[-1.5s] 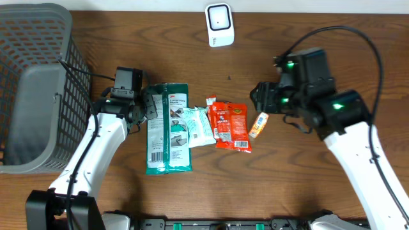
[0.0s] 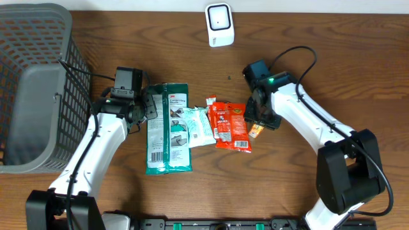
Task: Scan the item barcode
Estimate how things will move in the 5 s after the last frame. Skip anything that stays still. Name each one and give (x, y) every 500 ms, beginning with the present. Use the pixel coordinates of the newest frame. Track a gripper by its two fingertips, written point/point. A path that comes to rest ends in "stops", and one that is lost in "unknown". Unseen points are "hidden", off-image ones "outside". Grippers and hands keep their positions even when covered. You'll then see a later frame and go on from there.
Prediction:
small orange tissue pack: (258, 125) (259, 125) (261, 125) (266, 120) (271, 117) (275, 117) (278, 118) (280, 119) (281, 119) hidden (279, 113)
robot's right gripper: (252, 120)/(265, 125) (254, 124)/(263, 128) (260, 124)/(262, 124) (266, 118)/(268, 119) (268, 115)/(277, 117) (279, 116)/(288, 117) (276, 114)/(287, 115) (269, 115)/(278, 114) (271, 118)/(281, 117) (277, 121)/(282, 121) (276, 113)/(276, 113)

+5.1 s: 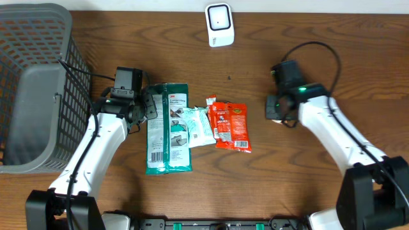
small orange tissue pack: (279, 113) (274, 108) (268, 103) (240, 55) (212, 7) (216, 8) (220, 9) (219, 8) (246, 18) (313, 60) (355, 106)
robot's right gripper: (277, 111)/(277, 111) (270, 110)/(270, 110) (270, 101)/(270, 101) (253, 0)/(253, 0) (218, 4)/(218, 4) (217, 7)/(217, 7) (221, 11)/(221, 11) (221, 13)/(221, 13) (230, 16)/(230, 16) (321, 58)/(321, 58) (358, 103)/(358, 103)

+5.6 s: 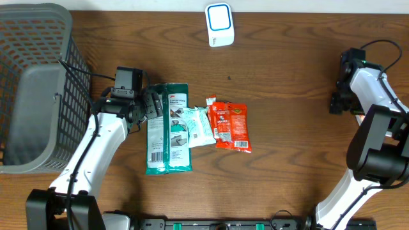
red snack bag: (231, 127) (231, 127) (231, 127) (231, 127) (232, 128) (237, 132) (238, 133) (238, 133) (238, 133) (258, 146) (262, 147)
robot's right gripper: (342, 113)/(372, 115) (290, 104)/(313, 107) (255, 107)/(266, 109) (212, 109)/(212, 109) (213, 109)/(213, 109) (238, 115)/(238, 115) (223, 113)/(223, 113) (208, 124)/(208, 124) (219, 124)/(219, 123) (252, 124)/(253, 124) (270, 128)/(271, 128)

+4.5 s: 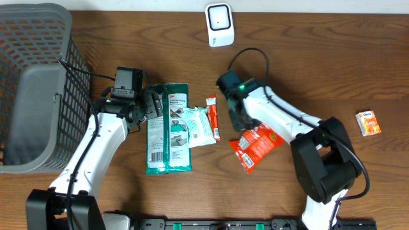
red snack bag: (258, 146) (262, 147) (262, 148) (261, 148) (259, 148) (264, 150) (267, 152) (268, 152) (268, 152) (268, 148) (268, 142)
robot's left gripper: (131, 107)/(156, 102) (131, 107)/(156, 102) (131, 107)/(156, 102) (131, 107)/(156, 102) (131, 107)/(156, 102) (131, 107)/(156, 102) (131, 107)/(156, 102) (133, 107)/(158, 102) (135, 107)/(159, 102) (135, 107)/(159, 102) (157, 107)/(159, 107)
robot's right gripper: (252, 124)/(253, 124) (270, 128)/(271, 128) (242, 138)/(242, 138) (243, 142)/(243, 142) (248, 135)/(248, 135) (237, 162)/(238, 161) (235, 144)/(239, 142) (249, 139)/(258, 137) (262, 163)/(270, 162) (254, 155)/(263, 155) (251, 136)/(260, 136)

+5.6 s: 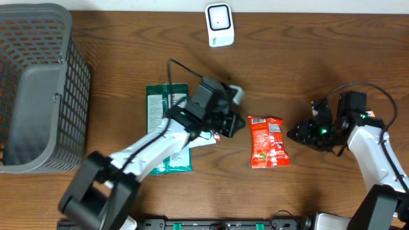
red snack bag: (268, 142) (268, 142) (268, 142) (268, 142) (266, 142) (264, 142) (263, 142) (262, 142) (263, 136) (265, 130) (266, 128)
robot's left gripper: (247, 124)/(248, 124) (253, 133)/(254, 133) (262, 129)/(263, 129) (259, 134)/(259, 134) (254, 134)/(256, 134) (254, 134)/(256, 134) (253, 133)/(256, 134) (243, 111)/(251, 113) (203, 90)/(215, 92) (129, 82)/(154, 78) (127, 82)/(153, 78)
robot's right gripper: (288, 134)/(298, 139) (277, 148)/(287, 153) (272, 139)/(285, 143) (273, 139)/(286, 144) (267, 137)/(274, 141) (266, 139)/(271, 141) (263, 139)/(265, 140) (264, 140)/(266, 140) (264, 143)/(264, 143) (263, 127)/(263, 127) (261, 122)/(261, 122)

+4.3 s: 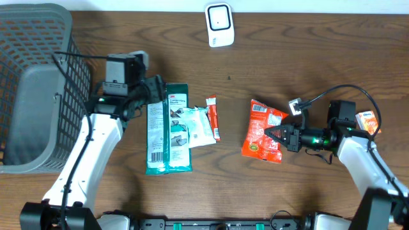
red snack bag: (265, 131) (265, 129) (266, 127) (268, 126) (271, 126) (267, 123) (258, 121) (267, 73) (239, 20) (235, 14) (238, 16)
robot's left gripper: (148, 80)/(166, 79) (127, 82)/(153, 78) stops
robot's right gripper: (266, 131)/(266, 131) (257, 120)/(257, 120) (263, 125)/(264, 124) (264, 126)/(265, 126) (271, 124)/(271, 124) (267, 121)/(267, 121) (258, 119)/(258, 119) (263, 68)/(264, 68) (236, 24)/(236, 24) (233, 15)/(234, 15) (237, 18)/(237, 18)

